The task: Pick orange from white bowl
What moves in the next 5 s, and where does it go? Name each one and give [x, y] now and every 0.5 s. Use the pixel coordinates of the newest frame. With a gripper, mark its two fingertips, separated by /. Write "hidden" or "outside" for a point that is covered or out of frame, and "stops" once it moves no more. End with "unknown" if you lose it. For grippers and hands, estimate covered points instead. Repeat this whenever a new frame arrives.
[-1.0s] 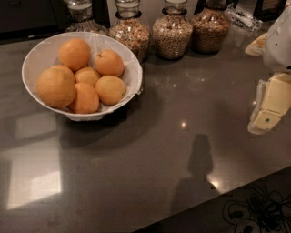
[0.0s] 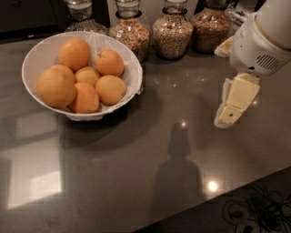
robot gripper: [219, 125]/[216, 52] [186, 111]/[185, 40] [169, 106]/[167, 33] [135, 114]/[133, 40] [95, 115]/[91, 38] [85, 116]/[82, 41] [75, 118]/[73, 43] [66, 117]/[65, 47] [65, 112]/[64, 53] [56, 110]/[55, 58] [51, 111]/[50, 63]

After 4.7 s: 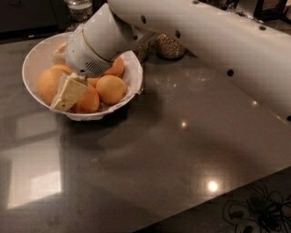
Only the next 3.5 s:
large orange: [56, 88] [55, 88] [55, 88] [54, 88] [54, 88] [53, 88] [62, 81] [70, 74]
robot gripper: [54, 109]/[52, 59] [50, 111]/[48, 64] [47, 111]/[46, 67] [45, 110]/[44, 69] [43, 107]/[45, 70] [42, 107]/[45, 70] [53, 101]/[50, 63] [64, 96]/[55, 56]

